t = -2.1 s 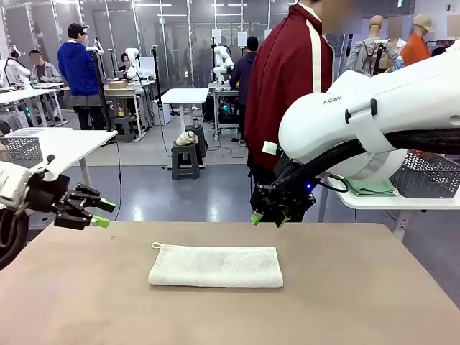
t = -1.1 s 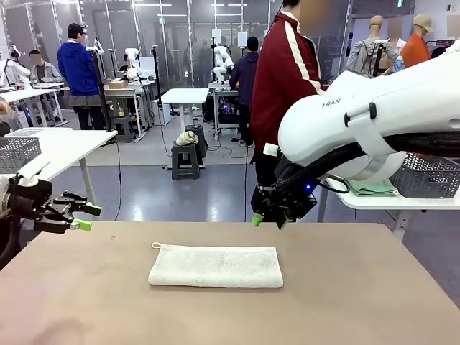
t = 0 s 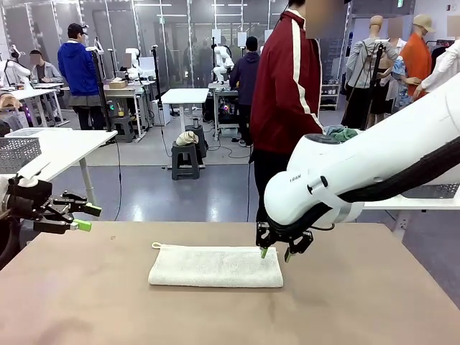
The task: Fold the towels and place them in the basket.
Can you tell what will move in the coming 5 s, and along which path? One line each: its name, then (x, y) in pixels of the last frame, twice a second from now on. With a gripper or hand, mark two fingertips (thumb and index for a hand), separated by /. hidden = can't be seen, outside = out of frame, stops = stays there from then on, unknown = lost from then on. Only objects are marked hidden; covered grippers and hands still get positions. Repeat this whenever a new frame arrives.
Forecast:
white towel: (216, 267) (216, 267) (216, 267) (216, 267) (216, 267) (217, 267) (221, 267) (226, 267) (218, 265) (202, 262) (194, 265)
hand on the left: outside outside (367, 152)/(369, 158) (355, 156)/(358, 162) (351, 157)/(354, 163) (343, 160)/(343, 167) (342, 157)/(343, 164) (348, 150)/(351, 156) outside outside outside
robot's right gripper: (285, 261)/(264, 257) (290, 265)/(269, 261) (288, 271)/(268, 267) (280, 270)/(260, 266) (271, 269)/(267, 268) (269, 269)/(268, 269) (277, 263)/(275, 263) (277, 257)/(276, 257) (256, 235)/(255, 235) (202, 234)/(201, 234) (171, 245)/(170, 245)

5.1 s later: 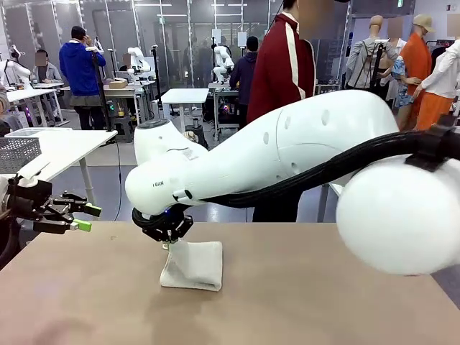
grey-blue towel: hidden hidden hidden (381, 161) (375, 174) (372, 177) (372, 178) (372, 178) (372, 178) hidden hidden
hand on the left: outside outside outside (390, 160)/(397, 166) (387, 172)/(394, 181) (330, 189)/(329, 200) (315, 193)/(308, 202) (310, 202)/(303, 211) (308, 205)/(303, 214) (311, 157)/(310, 164) (319, 121)/(322, 126)
robot's right gripper: (171, 246)/(170, 247) (178, 249)/(171, 250) (180, 242)/(158, 245) (203, 226)/(178, 225) (256, 222)/(230, 215) (265, 222)/(240, 214) (265, 221)/(240, 213) (265, 221)/(240, 213) (258, 232)/(233, 225) (239, 261)/(217, 253) (230, 266)/(209, 258)

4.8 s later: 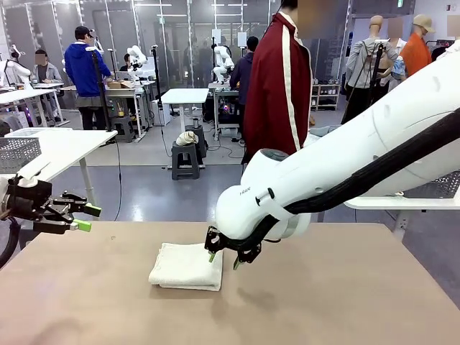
white towel: (188, 266) (188, 266) (188, 266) (188, 266) (188, 266) (189, 267) (189, 267) (196, 266) (237, 261) (281, 255) (315, 250)
light blue towel: (328, 132) (328, 132) (323, 128) (324, 116) (322, 119) (317, 137) (308, 146) (298, 155) (275, 165) (260, 174) (255, 180)
hand on the left: (313, 121)/(315, 126) (328, 122)/(333, 127) (323, 117)/(326, 121) (326, 105)/(331, 103) outside (323, 124)/(320, 132) (318, 130)/(315, 137) (308, 133)/(305, 140) (283, 138)/(279, 147) (265, 145)/(261, 154) (258, 150)/(254, 160)
hand on the right: outside outside outside outside outside outside outside (299, 132)/(299, 141) (281, 137)/(279, 147) (266, 144)/(263, 155) (261, 149)/(258, 161)
robot's right gripper: (232, 268)/(210, 259) (229, 263)/(208, 256) (226, 263)/(205, 256) (224, 266)/(206, 260) (217, 263)/(213, 262) (216, 264)/(215, 264) (216, 265)/(215, 264) (219, 263)/(217, 263) (264, 252)/(263, 252) (320, 239)/(318, 239) (358, 235)/(357, 235)

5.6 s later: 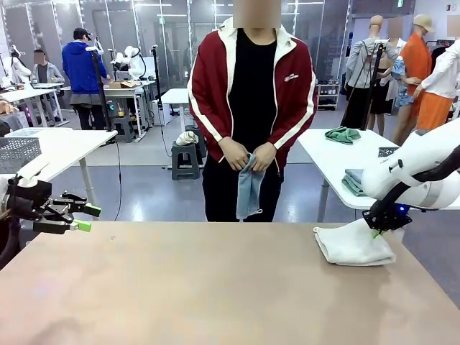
light blue towel: (249, 187) (252, 192) (247, 193) (213, 198) (207, 206) (215, 206) (219, 200) (220, 198) (217, 237) (215, 293) (213, 290)
hand on the left: (249, 156)/(247, 166) (251, 160)/(249, 170) (235, 165)/(232, 175) (201, 171)/(198, 179) (192, 176)/(189, 183) (188, 169)/(186, 177) (179, 156)/(179, 165) (165, 137)/(165, 147) (160, 170)/(159, 180) (168, 239)/(169, 249) (184, 225)/(184, 238)
hand on the right: (254, 156)/(252, 168) (259, 162)/(254, 172) (247, 161)/(244, 170) (227, 169)/(223, 179) (230, 181)/(228, 190) (243, 177)/(241, 187) (258, 165)/(255, 175) (273, 145)/(268, 156) (276, 172)/(270, 183) (268, 237)/(264, 251) (268, 223)/(269, 237)
robot's right gripper: (378, 238)/(373, 237) (388, 233)/(367, 232) (404, 210)/(375, 208) (447, 181)/(402, 178) (455, 173)/(408, 170) stops

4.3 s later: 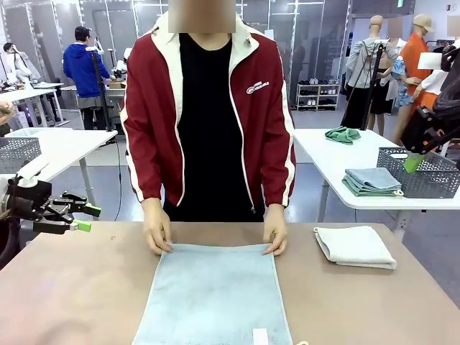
hand on the left: (170, 243)/(170, 252) (166, 232)/(167, 246) (210, 214)/(209, 225) (254, 196)/(252, 204) (285, 188)/(280, 194) (293, 195)/(288, 201) outside outside outside outside outside
hand on the right: (270, 241)/(264, 253) (265, 232)/(265, 247) (273, 210)/(274, 222) (280, 187)/(282, 197) (286, 172)/(288, 180) outside outside outside outside outside outside
robot's left gripper: (90, 229)/(100, 215) (90, 229)/(100, 215) (90, 229)/(100, 215) (90, 229)/(100, 215) (101, 216)/(112, 202) (129, 232)/(140, 220) (136, 243)/(147, 231) (143, 281)/(151, 264) (130, 293)/(136, 270) (134, 295)/(140, 273) (127, 312)/(135, 288)
robot's right gripper: (455, 173)/(408, 170) (455, 173)/(408, 170) (455, 173)/(408, 170) (455, 173)/(408, 170) (405, 157)/(369, 168) (295, 180)/(284, 207) (270, 253)/(271, 281) (277, 254)/(279, 281) (280, 260)/(284, 286) (278, 259)/(282, 286) (280, 291)/(284, 322)

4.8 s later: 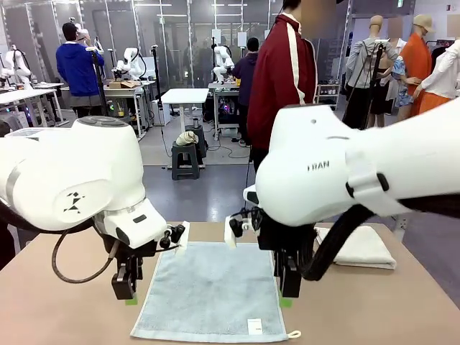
light blue towel: (213, 290) (213, 290) (213, 290) (213, 290) (213, 290) (213, 290) (213, 291) (213, 292) (212, 291) (210, 283) (210, 273)
green towel: hidden hidden hidden (335, 152) (347, 151) (352, 151) (338, 150) stops
hand on the left: outside outside outside (337, 147)/(333, 155) (346, 143)/(342, 152) (346, 142)/(342, 151) (338, 145)/(335, 153) (365, 141)/(361, 148) (368, 144)/(365, 152) (356, 150)/(357, 158) (336, 155)/(335, 161)
robot's left gripper: (133, 303)/(140, 280) (119, 327)/(128, 301) (131, 340)/(140, 313) (137, 339)/(146, 313) (138, 343)/(146, 317) (139, 343)/(147, 321) (145, 333)/(147, 328) (147, 330)/(147, 330) (148, 327)/(148, 326) (142, 305)/(142, 303) (144, 273)/(144, 272)
robot's right gripper: (278, 277)/(283, 306) (282, 305)/(284, 337) (279, 313)/(280, 344) (279, 317)/outside (277, 320)/outside (276, 325)/outside (275, 331)/(276, 343) (274, 331)/(274, 337) (274, 333)/(274, 334) (273, 309)/(274, 311) (270, 274)/(270, 275)

